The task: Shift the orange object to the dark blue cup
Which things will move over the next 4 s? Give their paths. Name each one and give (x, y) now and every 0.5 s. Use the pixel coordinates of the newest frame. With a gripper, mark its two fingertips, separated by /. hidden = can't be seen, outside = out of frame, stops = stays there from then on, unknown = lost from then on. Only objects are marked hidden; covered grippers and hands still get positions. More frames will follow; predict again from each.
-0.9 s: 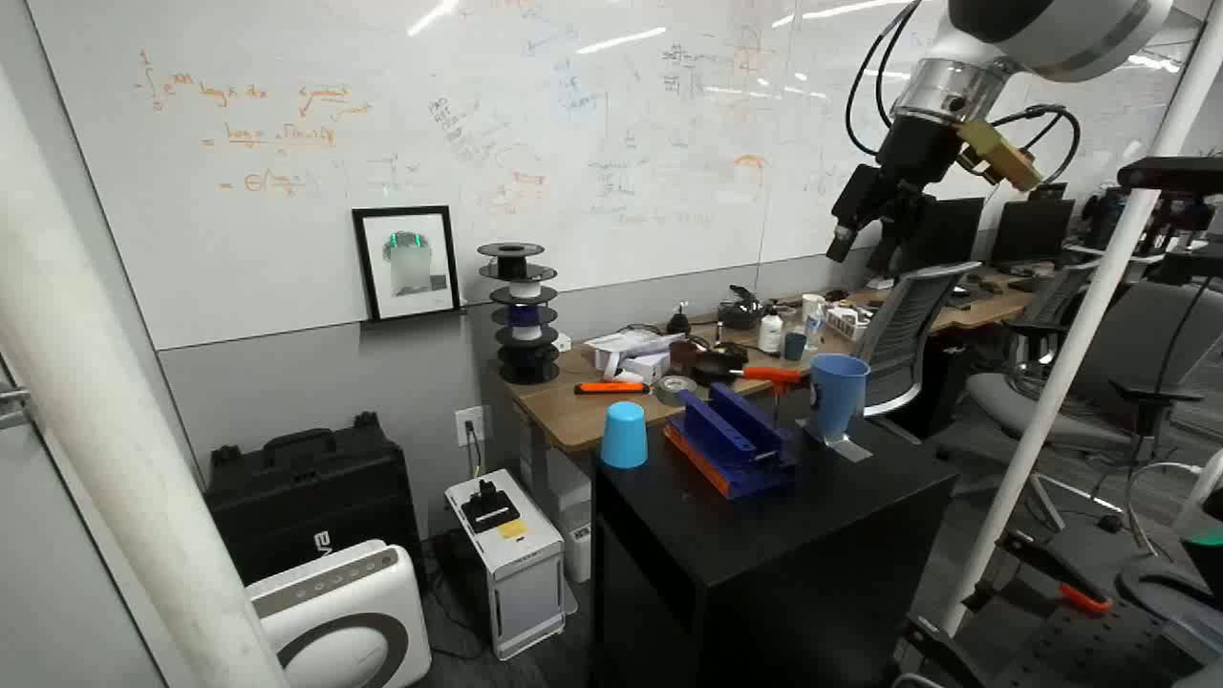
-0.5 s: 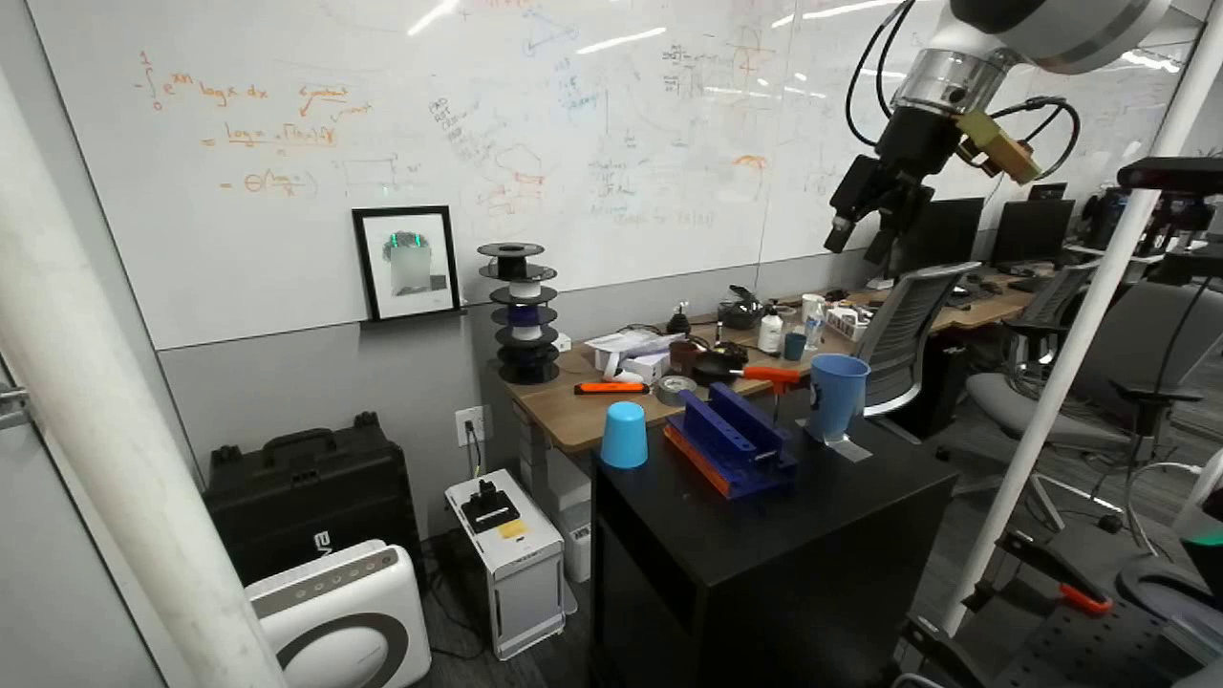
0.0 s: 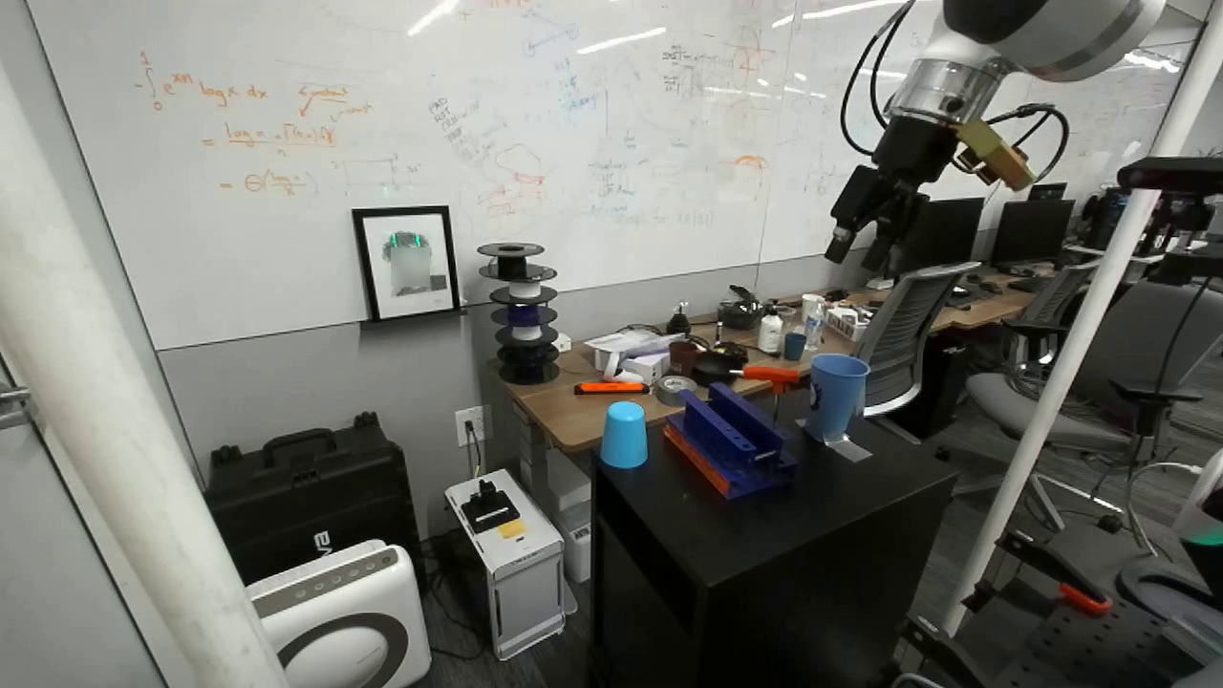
orange T-handle hex key: (776, 384) (776, 384) (776, 384) (777, 383) (782, 370) (790, 336) (805, 324) (820, 313) (829, 306)
gripper: (868, 271)/(834, 265) (836, 324)/(815, 332) (788, 356)/(770, 371) (768, 388)/(760, 400) (769, 372)/(767, 377) (781, 325)/(778, 329) (806, 241)/(801, 244) (825, 283)/(819, 286) (830, 310)/(822, 313)

